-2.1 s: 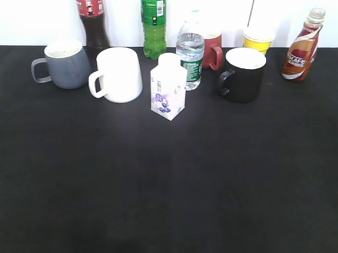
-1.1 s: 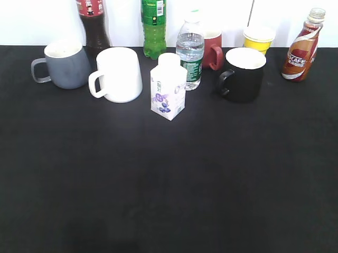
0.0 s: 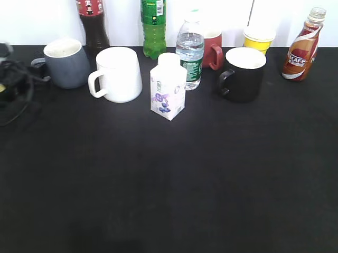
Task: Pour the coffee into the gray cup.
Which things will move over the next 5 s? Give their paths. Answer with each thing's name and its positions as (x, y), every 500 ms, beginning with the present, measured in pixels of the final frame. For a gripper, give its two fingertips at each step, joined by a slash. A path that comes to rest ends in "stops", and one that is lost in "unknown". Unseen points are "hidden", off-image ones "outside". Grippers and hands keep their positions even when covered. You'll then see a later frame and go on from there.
gray mug: (64, 65) (61, 62) (19, 49) (45, 80) (62, 87) (62, 86) (61, 85) (88, 101) (105, 113) (107, 117) (108, 118)
brown Nescafe coffee bottle: (303, 48) (303, 48) (303, 48) (303, 48) (303, 48) (304, 47) (316, 16) (228, 21) (171, 34) (164, 46) (164, 45)
robot's left gripper: (24, 68)/(43, 70) (40, 63)/(44, 63) outside (26, 66)/(30, 68) (38, 68)/(42, 70) (38, 67)/(42, 69) (38, 66)/(41, 67) (71, 73)/(74, 75) (86, 79)/(89, 81) (89, 82)/(92, 84) (92, 82)/(95, 85)
robot's right gripper: outside outside outside outside (297, 59)/(327, 61) (287, 55)/(313, 58) (290, 36)/(314, 36) (196, 21)/(223, 6) (169, 62)/(181, 26) (171, 57)/(175, 20) (173, 53)/(173, 15)

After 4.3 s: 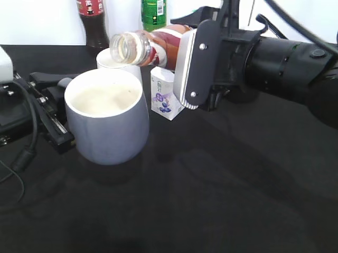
gray mug: (106, 116) (107, 118) (108, 119) (109, 121) (109, 122) (109, 120) (106, 113) (43, 59) (54, 49) (62, 56) (66, 63)
brown Nescafe coffee bottle: (164, 47) (164, 45) (165, 44) (165, 41) (164, 37) (165, 34) (183, 16) (191, 9) stops
robot's left gripper: (89, 81)/(92, 84) (92, 82)/(95, 86) (93, 82)/(96, 85) (93, 82)/(96, 85) (93, 82)/(96, 86) (93, 81)/(96, 84) (88, 76)/(91, 79) (15, 46)/(20, 48) (26, 42)/(30, 43) (46, 54)/(49, 55) (38, 62)/(49, 63)
robot's right gripper: (172, 62)/(178, 25) (172, 53)/(173, 16) (173, 47)/(172, 9) (175, 39)/(173, 1) (173, 33)/outside (172, 34)/outside (163, 35)/(186, 7) (161, 29)/(189, 14) stops

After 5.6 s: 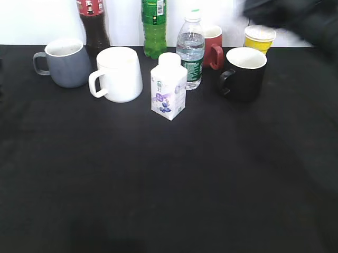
brown Nescafe coffee bottle: hidden (321, 29) (309, 40) (303, 53) stops
robot's right gripper: outside (330, 22)/outside (286, 58)/(310, 57) (284, 63)/(313, 63) (309, 90)/outside outside outside outside outside outside outside

